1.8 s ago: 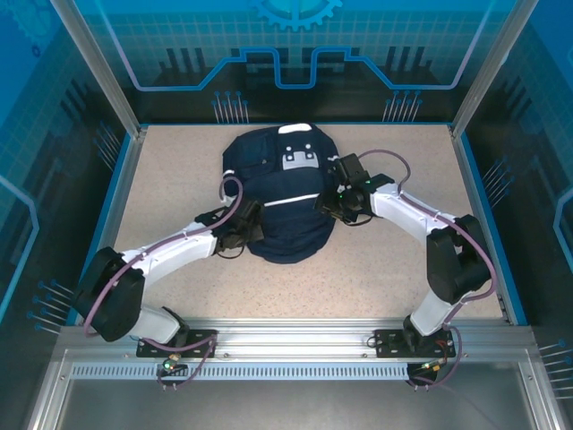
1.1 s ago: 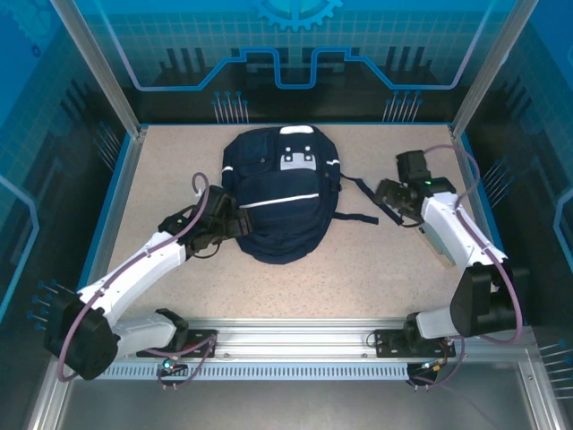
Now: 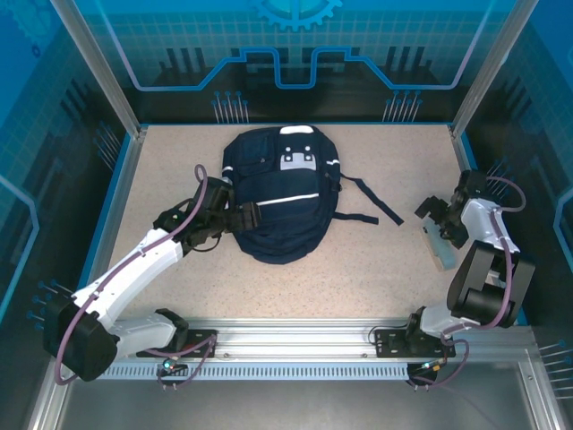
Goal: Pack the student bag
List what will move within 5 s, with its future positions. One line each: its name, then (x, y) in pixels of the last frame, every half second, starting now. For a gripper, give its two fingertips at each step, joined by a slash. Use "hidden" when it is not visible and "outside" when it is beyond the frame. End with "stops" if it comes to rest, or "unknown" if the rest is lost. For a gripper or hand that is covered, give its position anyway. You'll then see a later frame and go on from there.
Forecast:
navy backpack: (281, 193) (281, 193) (281, 193) (281, 193) (281, 193) (281, 193) (281, 193) (281, 193) (282, 191) (285, 187) (295, 193)
light blue pencil case: (439, 245) (440, 246) (440, 247) (435, 247) (418, 237) (397, 223) (380, 220) (368, 216) (356, 214) (344, 213) (325, 207)
robot's left gripper: (221, 218)/(252, 213) (223, 217)/(254, 212) (225, 218)/(256, 213) (228, 213)/(259, 209) (236, 209)/(267, 208) (279, 204)/(304, 221) (283, 203)/(298, 222) (283, 198)/(291, 209) (280, 200)/(286, 209) (294, 183)/(295, 185) (305, 179)/(306, 181)
robot's right gripper: (421, 217)/(446, 238) (418, 225)/(445, 241) (421, 228)/(452, 242) (421, 236)/(440, 243) (422, 234)/(431, 238) (393, 213)/(401, 218) (381, 211)/(389, 215) (373, 209)/(380, 213) (359, 207)/(366, 212) (347, 206)/(353, 211) (325, 196)/(330, 202)

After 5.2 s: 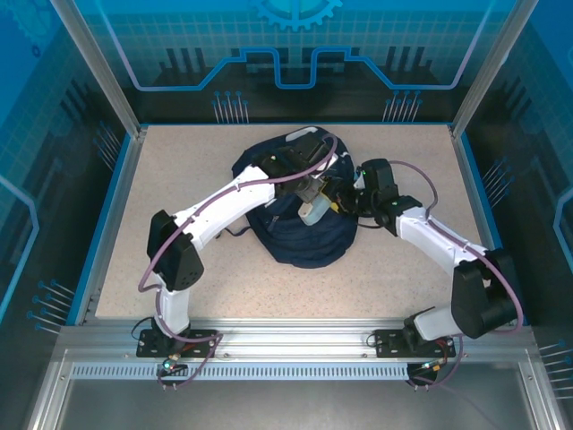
light blue pencil case: (317, 205) (309, 202) (308, 199) (307, 197) hidden hidden hidden hidden hidden hidden hidden
robot's left gripper: (307, 181)/(309, 182) (308, 180)/(310, 181) (310, 182)/(312, 184) (309, 178)/(323, 188) (256, 189)/(281, 187) (259, 221)/(273, 209) (275, 212)/(276, 211) stops
robot's right gripper: (323, 192)/(327, 199) (316, 188)/(325, 202) (318, 200)/(319, 202) (324, 196)/(332, 204) (338, 219)/(356, 225) (291, 238)/(314, 237) (279, 243)/(297, 241) (277, 234)/(294, 234) (291, 236)/(298, 236) (298, 235)/(298, 235) (327, 223)/(327, 223)

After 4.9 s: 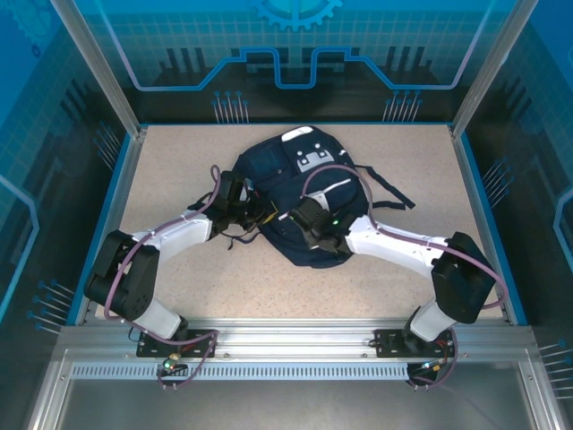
navy backpack: (304, 194) (287, 196) (279, 196) stops
robot's left gripper: (274, 212)/(275, 211) (233, 214)/(245, 199) (233, 224)/(238, 213) (238, 218)/(241, 210) (239, 216)/(239, 215) (241, 212)/(241, 212) (233, 213)/(247, 201) (166, 202)/(195, 184) (162, 215)/(194, 205) (183, 202)/(213, 200) (180, 201)/(210, 198)
robot's right gripper: (322, 227)/(322, 227) (292, 221)/(292, 221) (259, 220)/(259, 220) (259, 221)/(259, 221) (294, 223)/(294, 223) (318, 200)/(318, 200) (319, 188)/(343, 182) (397, 180)/(433, 185) (396, 209)/(429, 213) (380, 200)/(411, 200) (374, 200)/(404, 197)

